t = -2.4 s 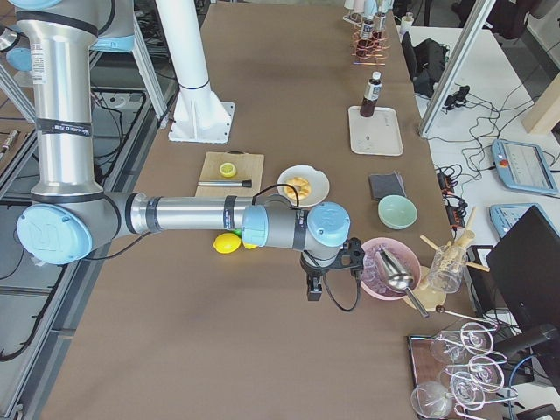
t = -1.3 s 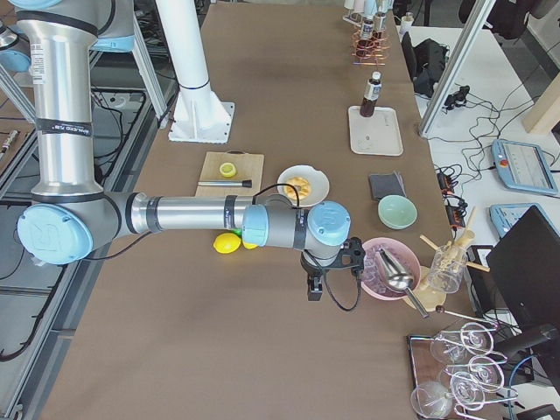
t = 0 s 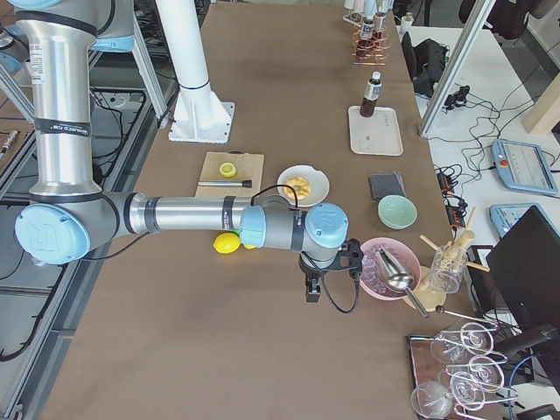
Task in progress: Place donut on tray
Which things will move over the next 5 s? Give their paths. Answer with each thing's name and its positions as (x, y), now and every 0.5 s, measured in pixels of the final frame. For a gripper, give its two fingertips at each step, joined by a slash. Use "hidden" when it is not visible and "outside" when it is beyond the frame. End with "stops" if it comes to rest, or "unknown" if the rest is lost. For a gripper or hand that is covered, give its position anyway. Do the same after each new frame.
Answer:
black two-finger gripper: (312, 300)/(313, 282) (312, 300)/(314, 282) (312, 300)/(314, 282) (313, 299)/(315, 281) (315, 297)/(316, 279) (316, 288)/(318, 270) (319, 271)/(321, 253) (318, 252)/(320, 234) (315, 231)/(317, 214) (311, 218)/(313, 202) (307, 214)/(309, 200)

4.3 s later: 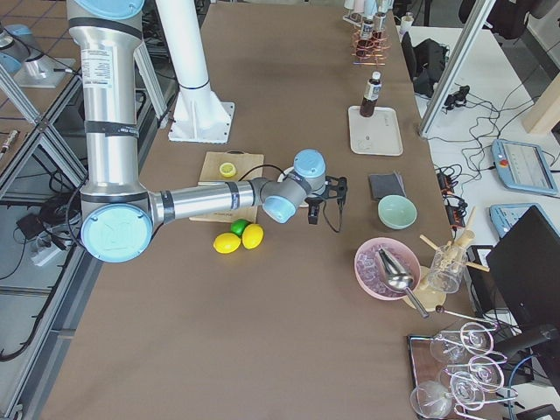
white plate: (303, 186) (303, 186) (303, 186) (303, 185) (304, 184) (305, 183) (313, 174) (332, 151) (356, 141) (380, 134) (381, 129)
black two-finger gripper: (313, 220)/(315, 203) (309, 216)/(311, 201) (305, 212)/(306, 198) (302, 209)/(304, 197) (303, 206)/(305, 197) (305, 202)/(306, 197) (312, 192)/(313, 188) (330, 171)/(331, 167) (350, 158)/(350, 155) (370, 148)/(371, 144) (369, 139)/(370, 136)

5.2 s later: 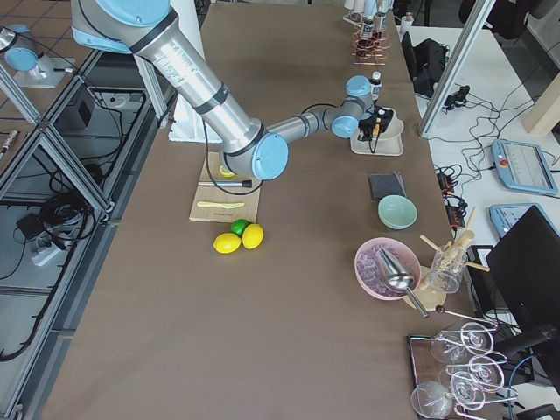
black two-finger gripper: (368, 136)/(369, 132) (367, 137)/(369, 133) (366, 139)/(368, 133) (364, 140)/(366, 129) (362, 140)/(364, 126) (341, 159)/(344, 143) (329, 204)/(332, 187) (325, 259)/(327, 240) (324, 304)/(326, 285) (325, 341)/(327, 321) (328, 326)/(330, 306)

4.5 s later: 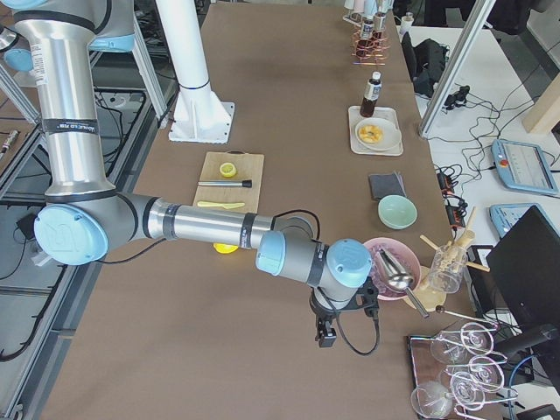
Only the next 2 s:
black two-finger gripper: (326, 344)/(327, 324) (328, 324)/(330, 305) (331, 305)/(333, 286) (332, 292)/(334, 273) (332, 293)/(333, 274)

